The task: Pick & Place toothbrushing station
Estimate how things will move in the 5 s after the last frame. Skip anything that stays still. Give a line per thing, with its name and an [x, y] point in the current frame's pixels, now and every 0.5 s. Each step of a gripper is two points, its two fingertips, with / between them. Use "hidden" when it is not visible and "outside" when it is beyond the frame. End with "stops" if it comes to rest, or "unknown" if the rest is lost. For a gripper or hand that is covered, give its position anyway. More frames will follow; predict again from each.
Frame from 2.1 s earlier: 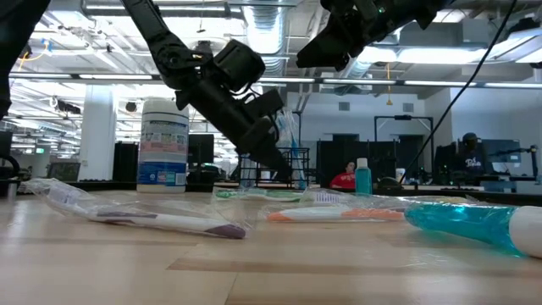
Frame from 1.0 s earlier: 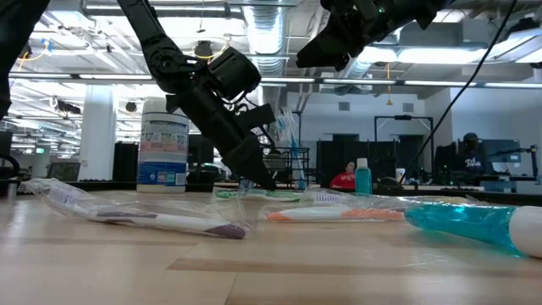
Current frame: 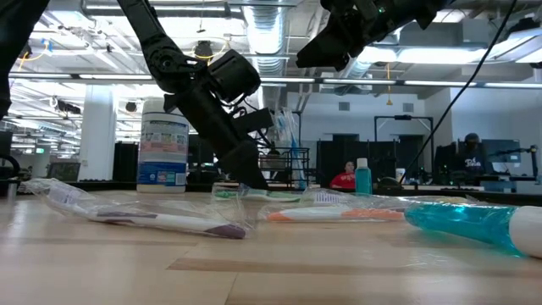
robot's left gripper: [265, 190]/[267, 193] [264, 192]/[264, 192] [269, 181]/[269, 181] [270, 178]/[271, 180] [267, 181]/[269, 184] [261, 191]/[263, 195] [256, 196]/[256, 198] [266, 187]/[267, 189] [266, 186]/[269, 190] [269, 199]/[271, 202] [269, 198]/[269, 198]

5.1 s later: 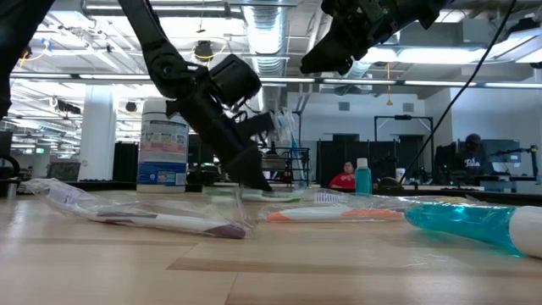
green toothbrush in plastic wrapper: [243, 192] [250, 144] [257, 95] [253, 57] [240, 33] [241, 24] [257, 30] [262, 37] [271, 41] [285, 57] [297, 70]
robot's left gripper: [269, 192]/[270, 192] [280, 143]/[280, 143] [280, 92]/[280, 91] [271, 41]/[271, 41] [251, 14]/[251, 14] [255, 6]/[255, 6] [268, 19]/[269, 18] [273, 25]/[273, 24] [272, 25]/[273, 22] [271, 30]/[273, 25] [269, 36]/[271, 31]
robot's right gripper: [302, 64]/[301, 70] [302, 64]/[301, 70] [302, 64]/[301, 70] [288, 39]/[288, 47] [281, 16]/[282, 25] [280, 6]/[281, 15] [280, 5]/[281, 14] [280, 10]/[281, 13] [281, 17]/[281, 18] [288, 44]/[288, 44] [297, 65]/[297, 65]

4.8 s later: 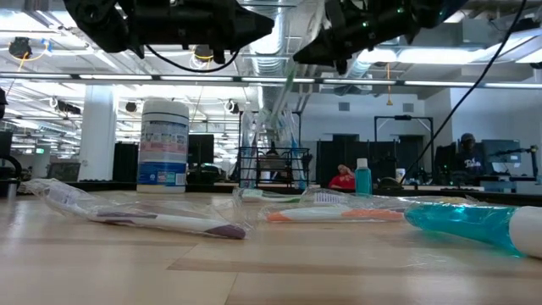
green toothbrush in plastic wrapper: [293, 69] [303, 72] [310, 71] [308, 79] [305, 91] [303, 103] [299, 119] [297, 134] [297, 138] stops
robot's left gripper: [271, 29]/[273, 24] [267, 43]/[269, 39] stops
robot's right gripper: [294, 59]/[294, 59] [301, 69]/[301, 69] [309, 64]/[309, 64] [305, 83]/[305, 83] [303, 82]/[303, 82] [301, 92]/[301, 92] [297, 112]/[297, 112] [295, 127]/[295, 128] [295, 127]/[297, 129] stops

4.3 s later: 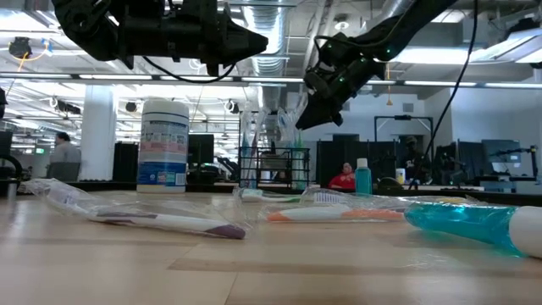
robot's left gripper: [266, 46]/[268, 41] [266, 46]/[268, 41] [266, 46]/[268, 41] [266, 46]/[268, 42] [266, 51]/[268, 47] [266, 52]/[268, 48] [265, 54]/[267, 50] stops
robot's right gripper: [296, 126]/[298, 128] [296, 122]/[298, 125] [302, 123]/[306, 128] [315, 122]/[320, 128] [343, 135]/[348, 141] [352, 142]/[357, 146] [357, 154]/[362, 157] [358, 160]/[361, 164] [357, 162]/[360, 164] [358, 164]/[361, 166] [362, 180]/[364, 182]

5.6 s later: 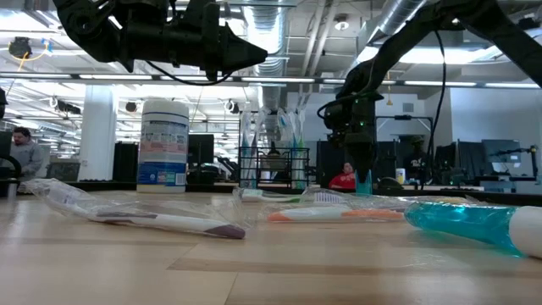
small blue mouthwash bottle: [363, 177] [361, 173] [358, 166] [338, 129] [321, 106] [306, 102] [294, 104] [284, 119] [278, 128] [273, 129] [272, 130]
robot's right gripper: [361, 182]/[363, 184] [363, 182]/[364, 183] [358, 169]/[359, 170] [339, 128]/[339, 129] [324, 105]/[323, 107] [306, 105]/[306, 106] [297, 103]/[297, 105] [284, 120]/[284, 122] [277, 130]/[278, 131] stops

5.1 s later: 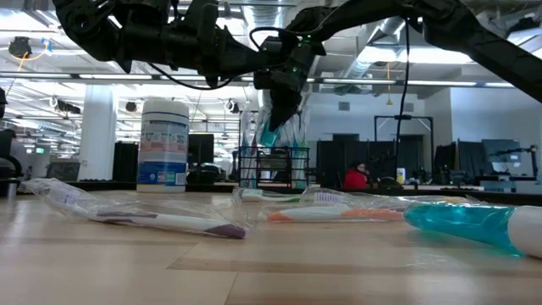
small blue mouthwash bottle: [272, 130] [271, 139] [271, 149] [270, 150] [270, 150] [270, 160] [269, 170] stops
robot's right gripper: [272, 130]/[272, 132] [273, 138]/[274, 140] [272, 152]/[272, 153] stops

